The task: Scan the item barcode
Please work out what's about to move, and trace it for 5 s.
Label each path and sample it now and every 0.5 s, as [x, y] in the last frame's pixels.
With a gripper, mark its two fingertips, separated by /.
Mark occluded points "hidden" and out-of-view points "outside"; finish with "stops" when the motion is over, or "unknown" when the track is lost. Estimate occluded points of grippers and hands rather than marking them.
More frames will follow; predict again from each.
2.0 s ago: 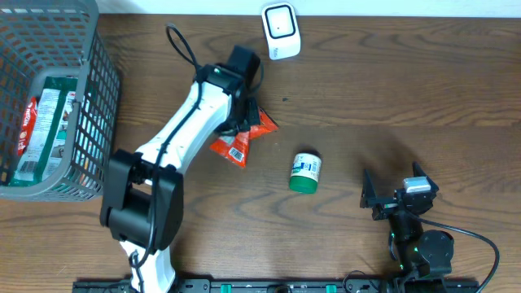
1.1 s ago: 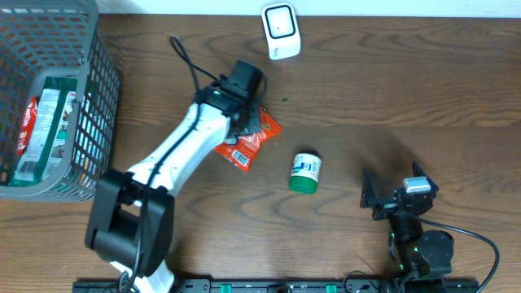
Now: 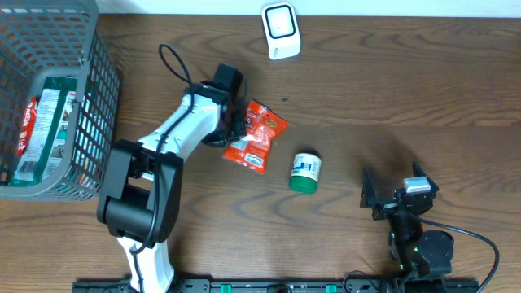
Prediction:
red snack packet: [256, 136] [270, 137] stops
robot's left gripper: [227, 138]/[231, 137] [240, 141]/[248, 140] [239, 137]/[248, 137] [221, 123]/[241, 125] [74, 48]/[115, 30] [29, 128]/[65, 97] [52, 141]/[85, 114] [52, 136]/[83, 108] [69, 147]/[97, 121] [88, 142]/[97, 133] [88, 134]/[89, 133]

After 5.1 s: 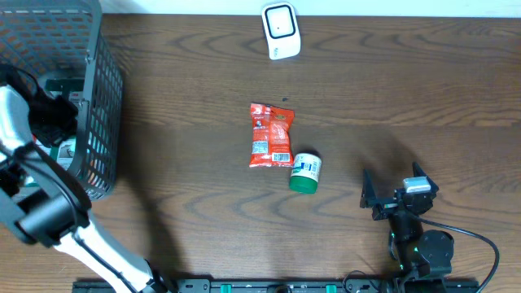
light teal wipes packet: hidden [44, 88] [104, 100] [197, 129] [232, 147] [230, 151] stops
robot's left gripper: [83, 129]/[84, 128] [27, 90]/[29, 89] [86, 97]/[88, 96] [197, 132]/[199, 131] [224, 145]/[225, 145] [216, 150]/[234, 143] [223, 142]/[224, 141] [224, 154]/[225, 154] [221, 157]/[227, 156] [158, 88]/[187, 77] [40, 126]/[60, 98]

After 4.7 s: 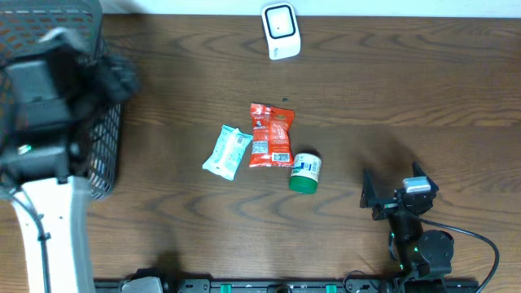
small orange and white pack: hidden hidden hidden hidden hidden hidden [135, 142] [205, 137] [289, 124] [335, 123] [347, 144]
robot's left gripper: [91, 87]/[119, 67] [44, 141]/[62, 113] [76, 170]/[93, 146] [90, 178]/[103, 160] [86, 162]/[87, 161] [31, 129]/[31, 128] [69, 111]/[70, 109] [230, 116]/[231, 116] [304, 112]/[305, 112] [350, 111]/[351, 112] [356, 123]/[358, 124]
robot's right gripper: [366, 170]/[410, 164] [366, 170]/[410, 164] [366, 170]/[410, 164] [366, 170]/[410, 164] [366, 170]/[410, 164] [366, 170]/[410, 164] [366, 170]/[410, 164] [366, 170]/[410, 164] [366, 170]/[410, 164] [371, 167]/[417, 161] [398, 151]/[451, 148]

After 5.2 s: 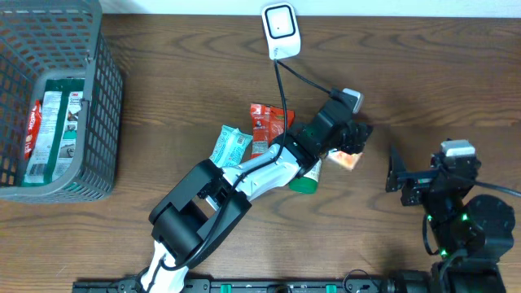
small orange and white pack: [346, 156] [346, 156] [346, 155] [346, 155] hidden [357, 143] [356, 142] [354, 141] [354, 142] [349, 140] [332, 122]
robot's left gripper: [348, 117]/[372, 127] [306, 95]/[336, 102] [215, 127]/[223, 127] [185, 125]/[219, 119] stops
robot's right gripper: [390, 146]/[442, 141] [374, 152]/[420, 140] [365, 163]/[365, 163] [339, 168]/[339, 168] [336, 153]/[337, 153] [336, 133]/[346, 133] [375, 125]/[396, 126] [364, 141]/[379, 140] [357, 149]/[367, 148] [366, 147]/[366, 147] [341, 134]/[341, 134]

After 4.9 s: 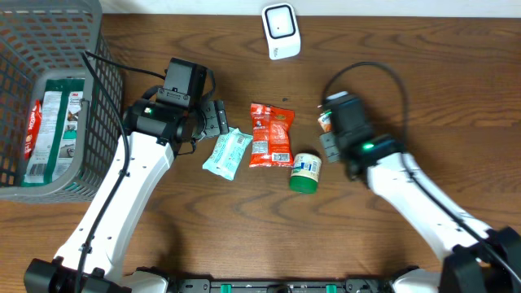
small orange and white pack: [331, 121] [335, 124] [333, 124] [332, 124] [338, 129] [338, 129] [334, 130] [323, 131] stops
robot's right gripper: [341, 132]/[342, 132] [345, 135]/[345, 135] [337, 137]/[345, 134] [332, 136]/[345, 132] [338, 116]/[362, 112] [329, 137]/[352, 132] [338, 133]/[340, 132] [322, 134]/[325, 133] [314, 135]/[333, 131] [340, 112]/[372, 109] [352, 125]/[390, 125]

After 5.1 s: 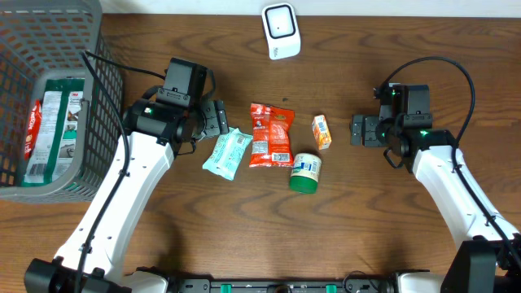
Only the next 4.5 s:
robot's left gripper: [184, 125]/[219, 119] [184, 125]/[219, 119] [184, 125]/[219, 119] [184, 125]/[219, 119] [173, 103]/[201, 97] outside [3, 107]/[47, 91] [44, 131]/[84, 120] [58, 141]/[93, 131] [76, 136]/[77, 135]

